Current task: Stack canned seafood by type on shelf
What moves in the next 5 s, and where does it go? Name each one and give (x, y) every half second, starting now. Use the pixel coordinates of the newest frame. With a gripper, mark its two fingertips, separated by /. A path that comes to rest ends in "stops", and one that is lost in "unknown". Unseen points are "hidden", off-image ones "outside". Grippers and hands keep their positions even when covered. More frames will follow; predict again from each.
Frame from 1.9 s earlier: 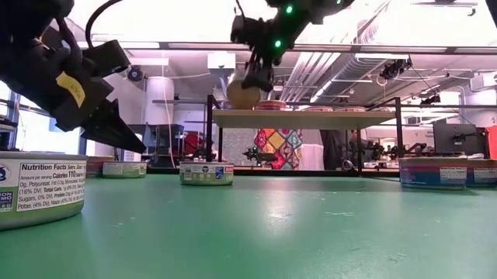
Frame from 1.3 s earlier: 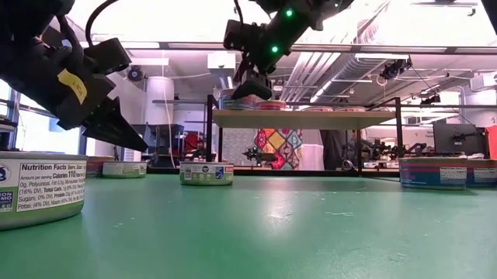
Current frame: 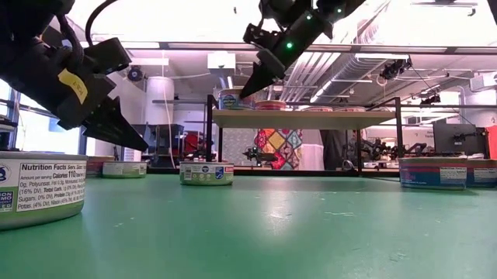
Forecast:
blue and pink salmon can: hidden hidden hidden hidden hidden (3, 164) (61, 167) (157, 170) (158, 171) (152, 172) (165, 171)
green and white tuna can: (28, 191) (28, 191) (28, 191) (29, 191) (36, 191) (42, 192) (46, 192) stops
robot's left gripper: (147, 147)/(147, 147) (147, 147)/(147, 147) (146, 147)/(146, 147) (116, 163)/(116, 163) outside outside (100, 140)/(100, 140) (150, 134)/(150, 134) (205, 153)/(205, 153) (173, 138)/(173, 138) (174, 155)/(174, 155)
robot's right gripper: (240, 97)/(240, 97) (237, 92)/(237, 92) (221, 63)/(221, 63) (237, 53)/(237, 53) (261, 70)/(261, 70) (260, 72)/(260, 72) (259, 70)/(259, 70) (255, 71)/(255, 71) stops

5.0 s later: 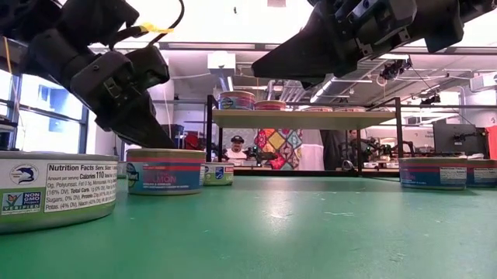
blue and pink salmon can: (165, 171) (168, 171) (167, 171) (169, 170) (169, 156) (179, 156) (188, 155) (197, 155) (240, 114) (280, 76) (278, 85)
robot's left gripper: (174, 155)/(174, 155) (168, 167)/(168, 167) (176, 139)/(176, 139) (169, 157)/(169, 157) (167, 162)/(167, 162) (182, 143)/(182, 143) (183, 142)/(183, 142) (166, 163)/(166, 163) (160, 156)/(160, 156) stops
robot's right gripper: (253, 72)/(253, 72) (252, 76)/(249, 82) (237, 96)/(238, 100) (237, 96)/(238, 100) (236, 95)/(236, 98) (206, 110)/(206, 111) (177, 139)/(173, 130) (190, 150)/(188, 146) (270, 73)/(265, 60) (278, 79)/(277, 68) (271, 96)/(269, 85)

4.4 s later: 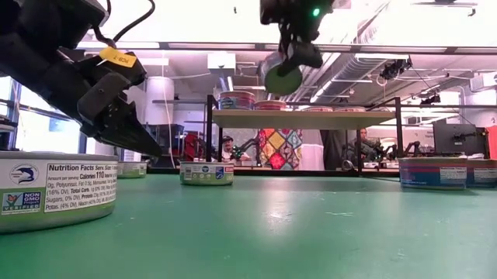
blue and pink salmon can: (280, 74) (278, 83) (276, 93) (275, 101) stops
green and white tuna can: (207, 174) (207, 174) (207, 174) (207, 174) (207, 174) (207, 174) (207, 174) (207, 174) (207, 174) (227, 176) (247, 179)
robot's left gripper: (162, 153)/(162, 153) (162, 153)/(162, 153) (162, 153)/(162, 153) (162, 153)/(162, 153) (162, 153)/(162, 153) (162, 152)/(162, 152) (162, 152)/(162, 152) (163, 148)/(163, 148) (191, 133)/(191, 133) (234, 165)/(234, 165) (255, 152)/(255, 152)
robot's right gripper: (279, 75)/(278, 64) (271, 93)/(270, 83) (271, 106)/(268, 91) (272, 86)/(270, 75) (286, 84)/(286, 84) (281, 101)/(281, 101) (272, 83)/(272, 83) (297, 118)/(297, 118) (315, 147)/(315, 147) (304, 138)/(304, 138) (309, 133)/(309, 133)

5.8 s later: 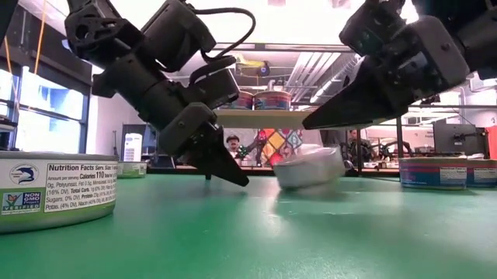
green and white tuna can: (309, 168) (306, 176) (308, 178) (307, 180) (308, 179) (308, 179) (309, 180) (310, 177) (309, 165) (306, 161) (303, 157)
robot's left gripper: (246, 182)/(246, 182) (291, 117)/(291, 117) (299, 168)/(299, 168) (303, 156)/(303, 156) (303, 170)/(303, 170) (300, 174)/(300, 174) (302, 152)/(302, 152) (299, 164)/(299, 164) (295, 169)/(295, 169) stops
robot's right gripper: (305, 123)/(303, 126) (351, 140)/(341, 140) (381, 137)/(368, 139) (372, 124)/(360, 128) (364, 124)/(352, 125) (341, 149)/(327, 139) (344, 151)/(328, 140) (346, 149)/(329, 139) (340, 147)/(326, 134) (347, 171)/(319, 140) (312, 172)/(302, 142)

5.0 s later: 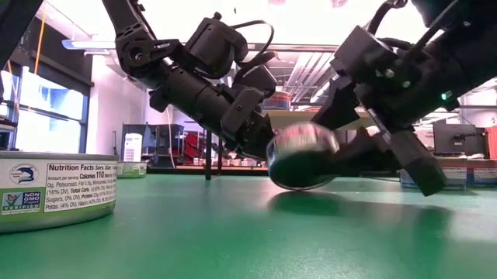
green and white tuna can: (303, 157) (328, 91) (348, 56) (338, 86) (330, 97) (326, 103) stops
green and white tuna can: (47, 192) (47, 192) (47, 192) (47, 192) (47, 192) (47, 192) (47, 192) (47, 192) (97, 189) (223, 180) (274, 177)
robot's left gripper: (294, 170)/(294, 170) (286, 168)/(286, 168) (257, 155)/(257, 155) (257, 157)/(257, 157) (258, 156)/(258, 156) (258, 156)/(258, 156) (257, 144)/(257, 144) (94, 98)/(94, 98) (115, 166)/(115, 166) (267, 81)/(267, 81) (269, 160)/(269, 160)
robot's right gripper: (312, 172)/(302, 142) (312, 128)/(308, 114) (353, 58)/(350, 49) (338, 91)/(335, 83) (334, 103)/(329, 92) (334, 101)/(329, 88) (328, 59)/(324, 62) (327, 126)/(314, 119) (361, 131)/(354, 119) (352, 126)/(349, 114) (345, 163)/(340, 156)

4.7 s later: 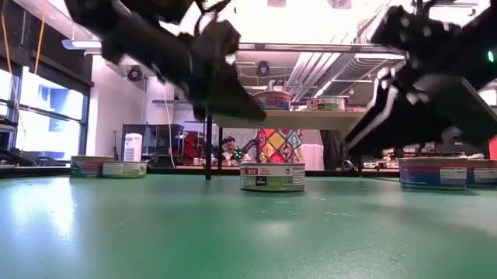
green and white tuna can: (273, 177) (275, 177) (277, 177) (279, 177) (284, 171) (290, 165) (296, 158) (324, 136) (356, 81) (369, 68) (371, 91)
robot's left gripper: (265, 114)/(265, 114) (273, 165)/(273, 165) (287, 149)/(287, 149) (276, 165)/(276, 165) (285, 183)/(285, 183) (285, 185)/(285, 185) (284, 187)/(284, 187) (281, 185)/(281, 185) (255, 177)/(255, 177) stops
robot's right gripper: (347, 154)/(345, 143) (345, 159)/(340, 153) (346, 159)/(340, 154) (339, 148)/(333, 144) (317, 143)/(303, 132) (329, 184)/(309, 151) (303, 164)/(296, 140) (304, 160)/(301, 149) (361, 52)/(359, 43) (369, 79)/(365, 71) (370, 99)/(365, 92)

